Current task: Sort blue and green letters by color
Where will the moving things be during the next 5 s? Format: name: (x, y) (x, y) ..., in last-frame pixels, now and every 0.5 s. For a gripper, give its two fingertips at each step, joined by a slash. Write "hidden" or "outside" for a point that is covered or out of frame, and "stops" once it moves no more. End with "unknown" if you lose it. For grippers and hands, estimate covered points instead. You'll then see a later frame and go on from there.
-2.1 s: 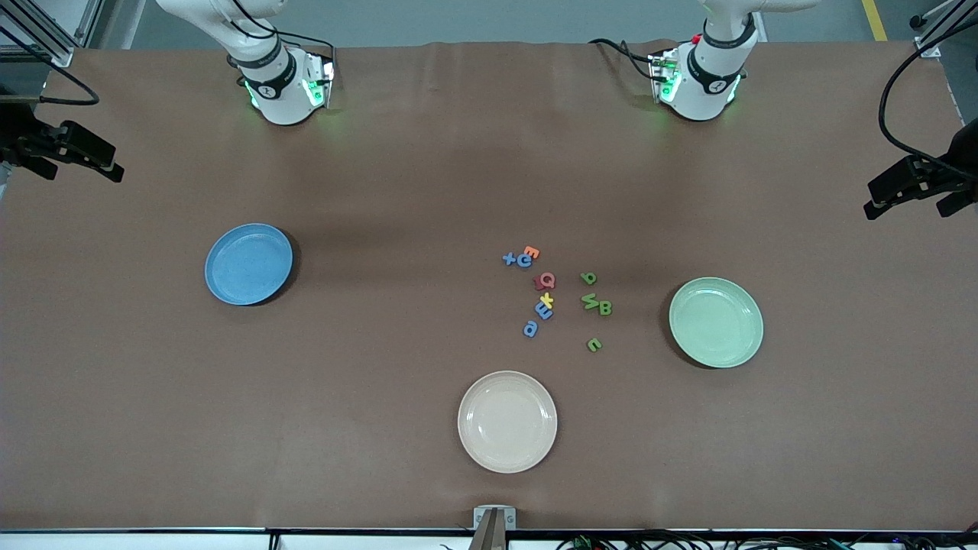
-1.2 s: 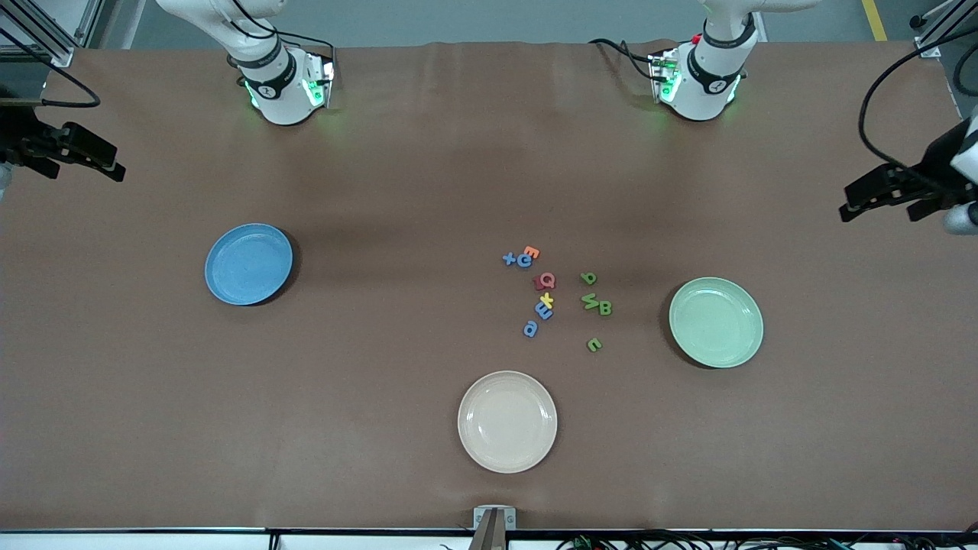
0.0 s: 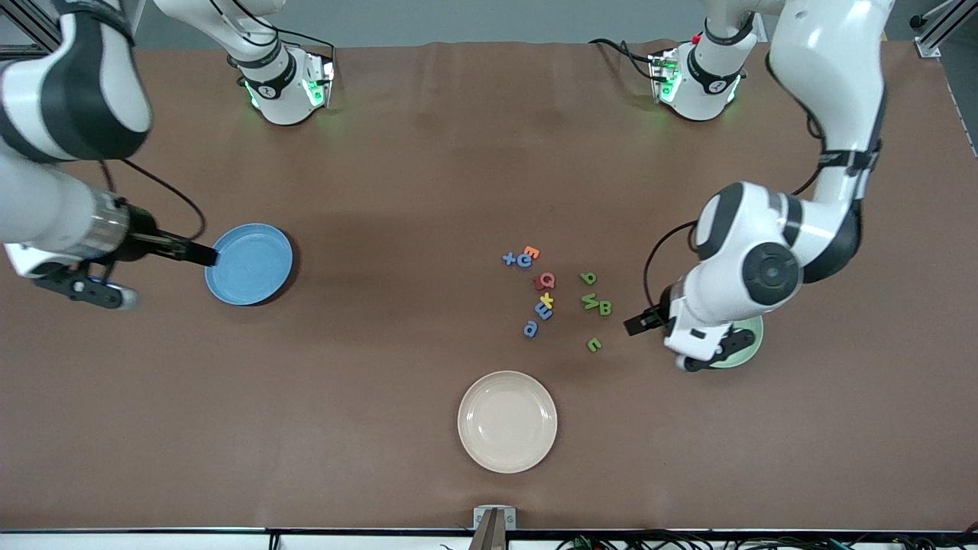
robot's left gripper: (633, 325)/(673, 307) (596, 346)/(629, 323) (584, 348)/(611, 325) (583, 354)/(606, 333) (584, 354)/(602, 339) (588, 351)/(597, 344) (593, 361)/(601, 353) (622, 347)/(632, 341) (661, 330)/(671, 325) (693, 327)/(704, 324) (692, 317)/(704, 314)
robot's right gripper: (163, 244)/(212, 258) (332, 253)/(373, 278) (446, 263)/(477, 293) (479, 273)/(508, 302) (499, 282)/(526, 311) (511, 297)/(538, 322) (519, 305)/(541, 327) (525, 304)/(546, 324) stops

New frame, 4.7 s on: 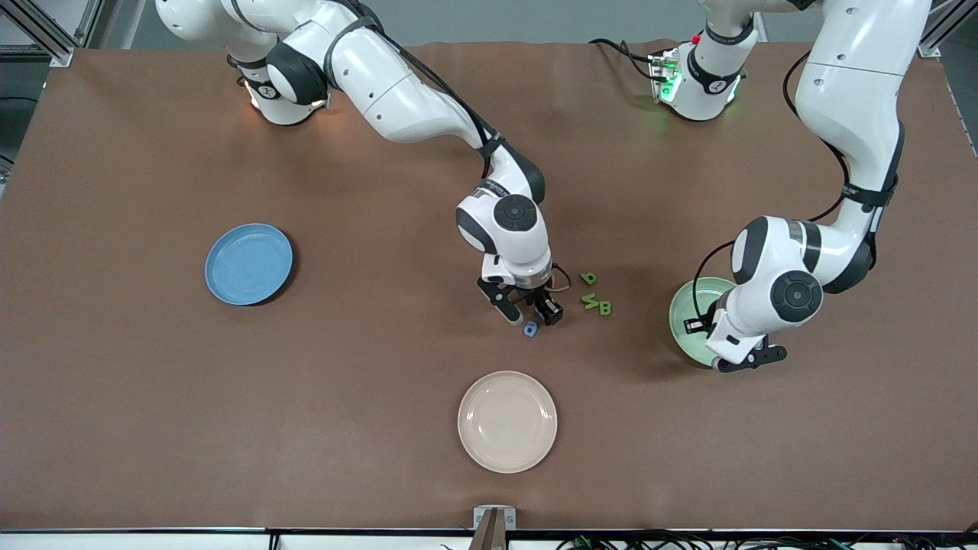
robot's left gripper: (696, 327)/(707, 324) (694, 312)/(705, 310) (694, 309)/(711, 306) (673, 318)/(693, 314) (625, 316)/(644, 311) (609, 314)/(628, 309) (595, 317)/(615, 312) (594, 317)/(616, 312) (597, 314)/(614, 310) (601, 314)/(611, 311) (623, 318)/(633, 315)
robot's right gripper: (531, 305)/(549, 323) (535, 305)/(551, 321) (544, 312)/(549, 317) (545, 313)/(549, 316) (532, 321)/(535, 325) (506, 326)/(510, 330) (427, 311)/(432, 314) (341, 267)/(346, 269) (295, 253)/(300, 254) (236, 250)/(242, 251) (227, 255)/(240, 257)

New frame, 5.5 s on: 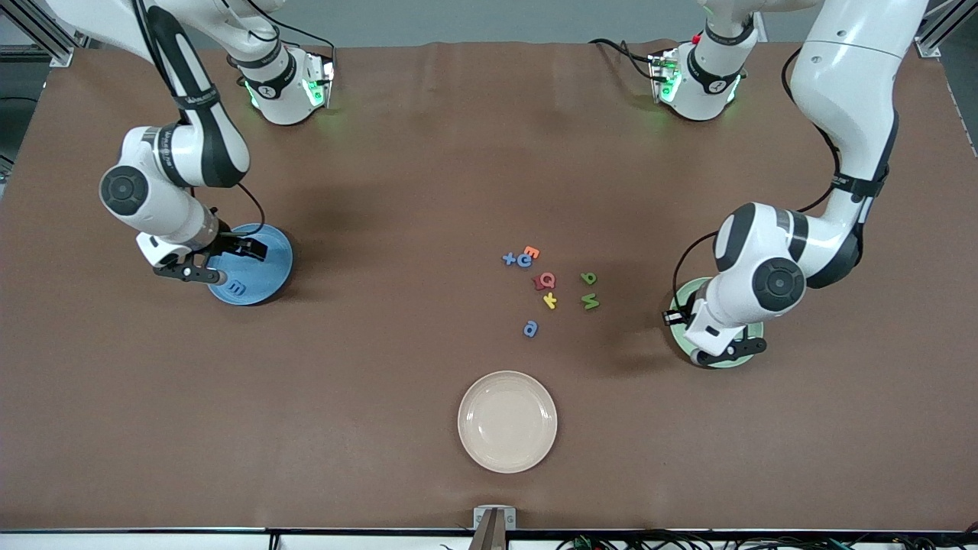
robot's left gripper: (674, 319)/(685, 317) (700, 315)/(711, 313) (717, 314)/(727, 313) (710, 314)/(728, 311) (671, 318)/(711, 310) (612, 312)/(651, 298) (575, 308)/(611, 294) (574, 308)/(609, 296) (575, 312)/(606, 299) (576, 311)/(603, 300) (578, 309)/(598, 300)
robot's right gripper: (220, 252)/(258, 257) (301, 250)/(339, 264) (409, 269)/(442, 293) (477, 300)/(506, 329) (502, 311)/(533, 335) (512, 316)/(541, 334) (515, 320)/(541, 336) (516, 326)/(541, 341) (523, 331)/(540, 340) (534, 335)/(534, 335) (533, 335)/(534, 335)

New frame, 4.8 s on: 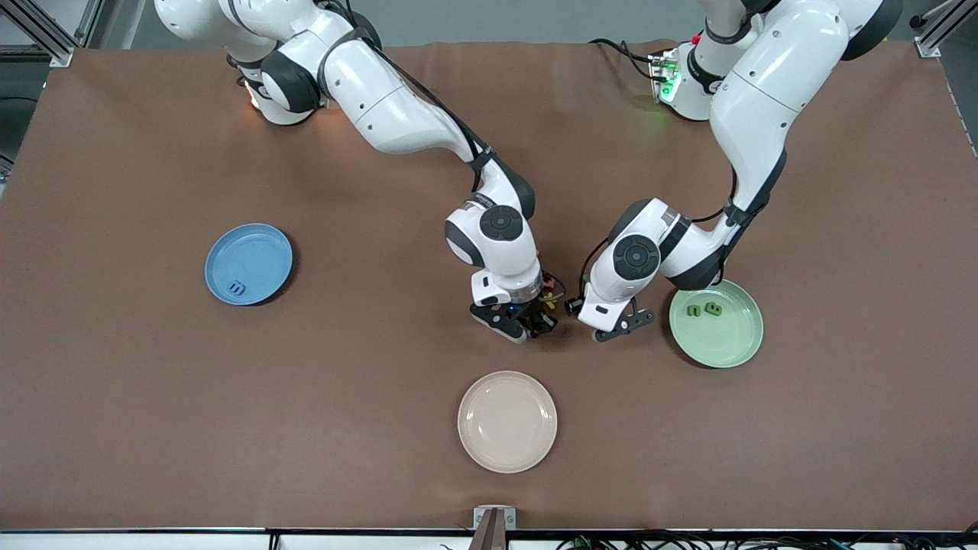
robot's left gripper: (576, 310)/(602, 300) (580, 306)/(593, 301) (592, 305)/(606, 299) (637, 317)/(651, 311) (691, 328)/(704, 322) (722, 333)/(736, 326) (730, 333)/(743, 326) (719, 338)/(751, 322) (695, 335)/(731, 318) (628, 318)/(664, 298) (581, 302)/(614, 280)
robot's right gripper: (533, 335)/(534, 335) (532, 334)/(532, 334) (528, 332)/(528, 332) (523, 331)/(523, 331) (522, 330)/(523, 331) (515, 326)/(515, 326) (511, 324)/(513, 326) (503, 316)/(526, 332) (500, 312)/(523, 329) (497, 311)/(518, 326) (498, 314)/(507, 320)

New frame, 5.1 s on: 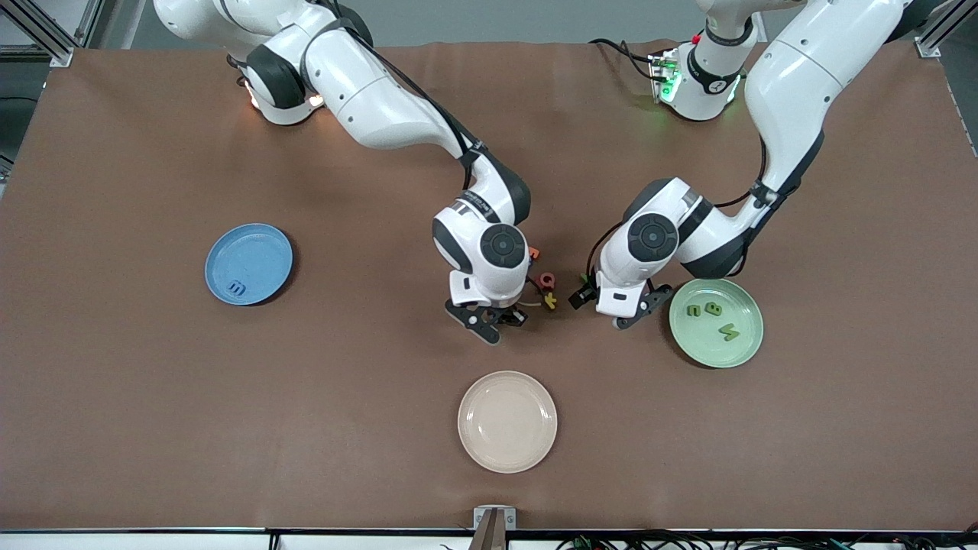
robot's left gripper: (580, 300)/(611, 278) (573, 292)/(600, 267) (576, 288)/(599, 267) (579, 292)/(599, 271) (579, 290)/(594, 275) (583, 289)/(590, 281) (607, 310)/(615, 302) (666, 323)/(675, 316) (699, 333)/(708, 326) (706, 339)/(716, 332) (703, 342)/(716, 332)
robot's right gripper: (491, 313)/(500, 319) (428, 314)/(439, 319) (326, 297)/(339, 300) (265, 265)/(277, 265) (232, 261)/(245, 262) (214, 256)/(251, 258) (319, 251)/(357, 260) (428, 258)/(464, 277) (465, 259)/(500, 276) (484, 244)/(518, 260) (479, 253)/(513, 270)

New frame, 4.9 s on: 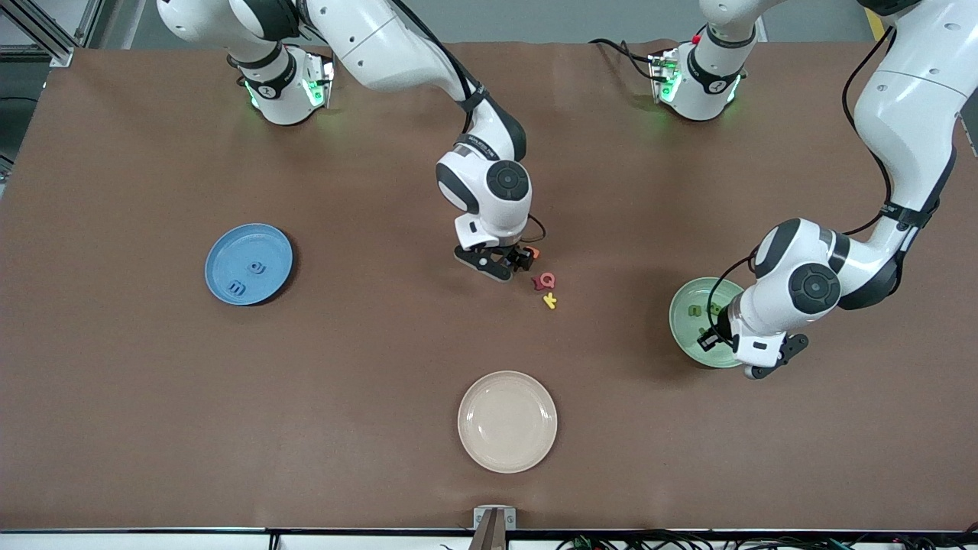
robot's left gripper: (704, 341)/(714, 333) (700, 346)/(722, 329) (699, 349)/(726, 330) (698, 355)/(729, 333) (694, 331)/(730, 320) (709, 310)/(750, 309) (747, 286)/(794, 285) (764, 267)/(814, 266) (758, 256)/(809, 257) (756, 249)/(807, 250) (749, 250)/(799, 250)
robot's right gripper: (480, 251)/(514, 267) (481, 252)/(514, 270) (490, 248)/(513, 272) (493, 247)/(513, 271) (500, 241)/(518, 262) (500, 243)/(518, 261) (500, 246)/(517, 262) (496, 251)/(513, 267) (497, 254)/(510, 266) (496, 261)/(504, 268) (425, 283)/(435, 289)

